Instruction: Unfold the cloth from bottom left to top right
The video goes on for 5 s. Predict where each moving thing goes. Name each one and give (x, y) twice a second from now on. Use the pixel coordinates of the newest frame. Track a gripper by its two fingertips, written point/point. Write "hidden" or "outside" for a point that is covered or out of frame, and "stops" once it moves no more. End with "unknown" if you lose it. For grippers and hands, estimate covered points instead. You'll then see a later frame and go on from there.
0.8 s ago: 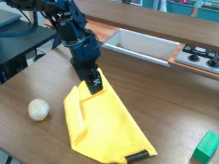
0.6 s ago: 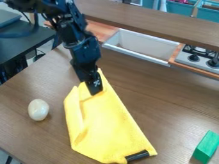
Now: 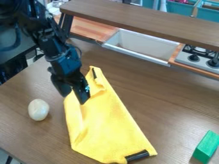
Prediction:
yellow cloth: (104, 121) (104, 121) (104, 121) (104, 121) (104, 121) (104, 121) (104, 121) (104, 121) (106, 119) (107, 117) (109, 113)
black robot gripper: (64, 97)/(82, 104) (59, 110)/(80, 113) (57, 117)/(79, 117) (59, 115)/(79, 114) (64, 116)/(71, 116) (59, 119)/(75, 118) (59, 120)/(75, 119) (65, 118)/(71, 119) (77, 106)/(81, 106) (97, 95)/(102, 94) (120, 89)/(124, 88)

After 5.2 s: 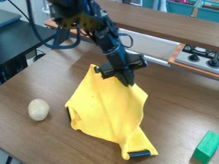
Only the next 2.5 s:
yellow cloth: (110, 111) (115, 105) (119, 104) (125, 104) (130, 106) (133, 109)
black robot gripper: (127, 87)/(132, 86) (144, 78)/(148, 77) (155, 74)/(161, 73) (164, 75)/(169, 74) (165, 81)/(176, 79) (165, 88)/(181, 85)

